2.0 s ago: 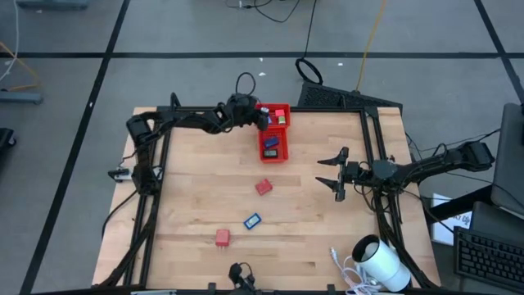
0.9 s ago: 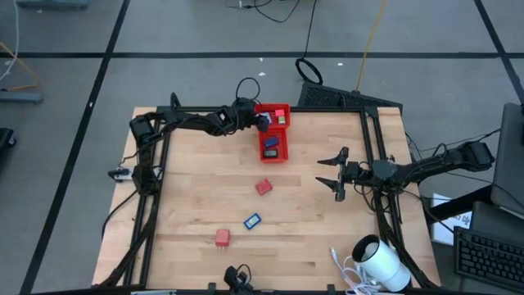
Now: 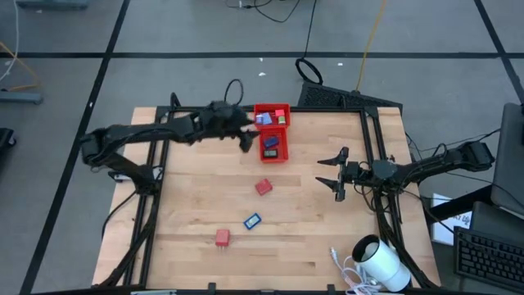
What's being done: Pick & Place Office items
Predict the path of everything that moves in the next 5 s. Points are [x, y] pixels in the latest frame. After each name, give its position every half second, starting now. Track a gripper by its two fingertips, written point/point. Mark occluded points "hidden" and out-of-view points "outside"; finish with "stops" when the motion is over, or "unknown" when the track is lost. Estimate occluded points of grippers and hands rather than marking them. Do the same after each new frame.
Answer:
robot's left gripper: [254, 121]/[260, 131] [240, 157]/[240, 171] [229, 187]/[225, 200] [232, 180]/[232, 193] [243, 194]/[244, 207] [247, 214]/[248, 228] [251, 211]/[256, 224] [246, 214]/[251, 226] [243, 211]/[247, 224] [247, 213]/[249, 227] [244, 216]/[247, 229]

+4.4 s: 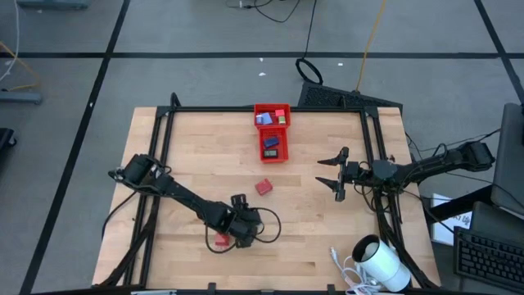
blue rectangular stamp: hidden hidden hidden hidden hidden hidden hidden hidden [254, 221] [251, 214] [245, 198]
robot's left gripper: [247, 213]/[249, 226] [244, 215]/[247, 228] [243, 218]/[245, 231] [242, 217]/[245, 230] [243, 217]/[246, 230] [243, 217]/[246, 230] [243, 216]/[246, 229] [244, 219]/[246, 227] [244, 219]/[246, 227] [246, 209]/[248, 218] [240, 196]/[242, 204]

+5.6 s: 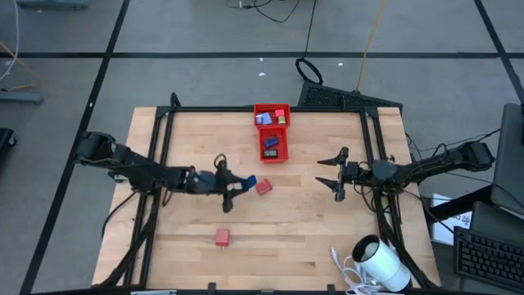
blue rectangular stamp: [249, 183] [252, 158] [260, 144] [272, 145] [277, 147] stops
robot's left gripper: [247, 182]/[248, 189] [251, 153]/[254, 160] [258, 142]/[262, 147] [275, 145]/[280, 150] [273, 148]/[279, 151] [272, 147]/[280, 153] [273, 152]/[280, 160] [270, 156]/[272, 169] [263, 193]/[260, 209] [239, 218]/[231, 234] [234, 237]/[229, 251]

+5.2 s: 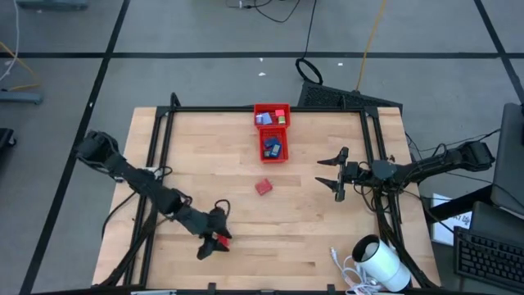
red plug adapter: [222, 238] [222, 238] [222, 238] [221, 236] [219, 233] [206, 224] [196, 217] hidden hidden [211, 220] [212, 220]
robot's left gripper: [232, 239]/[229, 251] [209, 237]/[212, 248] [217, 243]/[220, 253] [227, 250]/[229, 260] [217, 242]/[219, 252] [212, 225]/[217, 234] [196, 209]/[206, 217] [179, 212]/[191, 216] [189, 214]/[200, 218] [203, 214]/[212, 220] [204, 215]/[214, 220]

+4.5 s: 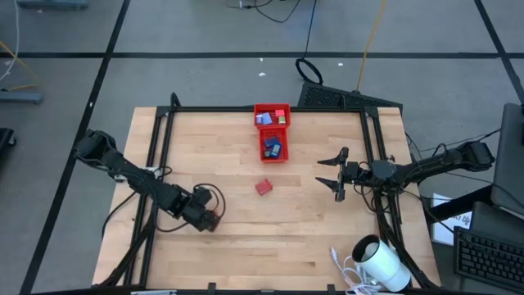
red plug adapter: [211, 220] [212, 220] [213, 220] hidden hidden [215, 221] [216, 217] [219, 212] [221, 207] stops
robot's left gripper: [203, 214]/[212, 220] [204, 215]/[214, 220] [208, 216]/[217, 222] [210, 216]/[220, 224] [212, 216]/[225, 225] [209, 219]/[223, 227] [205, 215]/[219, 224] [206, 215]/[220, 224] [212, 208]/[220, 214] [214, 204]/[222, 211] [215, 203]/[223, 211]

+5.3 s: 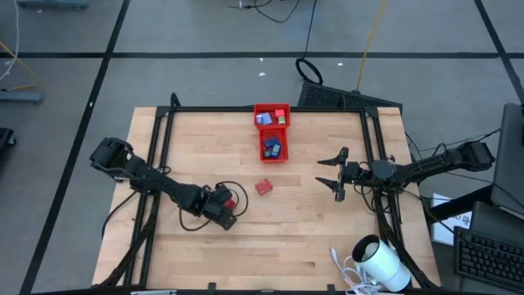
red plug adapter: [228, 204] [236, 192] [246, 164] [252, 144] [256, 126] [261, 107] [270, 109] [272, 111] [273, 113] stops
robot's left gripper: [224, 203]/[230, 211] [236, 190]/[241, 199] [247, 161]/[252, 171] [248, 136]/[253, 145] [252, 118]/[256, 126] [261, 107]/[266, 114] [268, 108]/[274, 114] [268, 110]/[274, 116] [266, 113]/[272, 119] [266, 112]/[274, 119] [271, 114]/[277, 123]

